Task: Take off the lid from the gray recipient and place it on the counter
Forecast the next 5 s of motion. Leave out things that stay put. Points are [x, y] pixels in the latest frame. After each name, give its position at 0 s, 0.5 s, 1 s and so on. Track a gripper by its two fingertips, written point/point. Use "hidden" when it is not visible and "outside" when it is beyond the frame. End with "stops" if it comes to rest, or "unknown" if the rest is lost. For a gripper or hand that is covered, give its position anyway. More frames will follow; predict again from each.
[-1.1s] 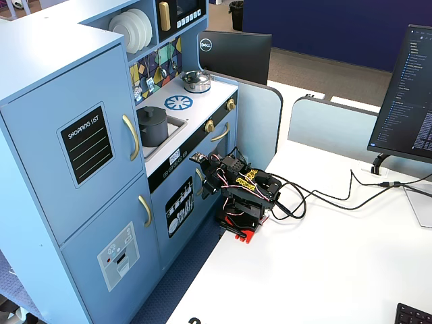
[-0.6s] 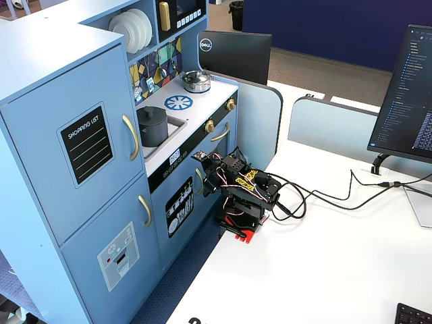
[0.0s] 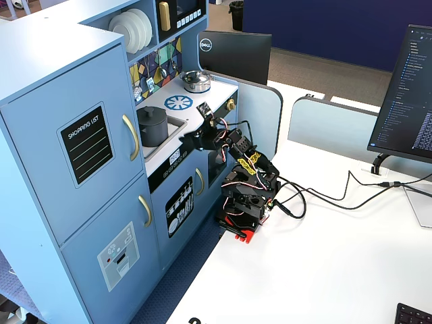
gray pot lid: [151, 115] [151, 115] [151, 115] [151, 115] [152, 108] [153, 101] [165, 104] [178, 107] [190, 110] stops
black robot gripper: [179, 139]/[184, 135] [163, 121]/[171, 115] [149, 117]/[159, 108] [142, 118]/[145, 113] [143, 110]/[147, 105] [145, 102]/[149, 97] [158, 105]/[162, 100] [171, 107]/[175, 103] [184, 110]/[188, 106] [187, 111]/[194, 105] [192, 126]/[199, 121]

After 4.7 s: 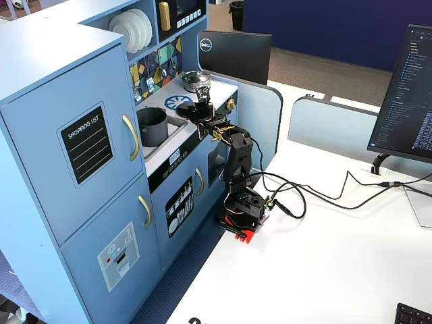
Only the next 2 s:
black robot gripper: [188, 111]/[196, 104] [195, 136]/[201, 132] [195, 166]/[198, 164] [194, 193]/[196, 191] [203, 199]/[204, 197]

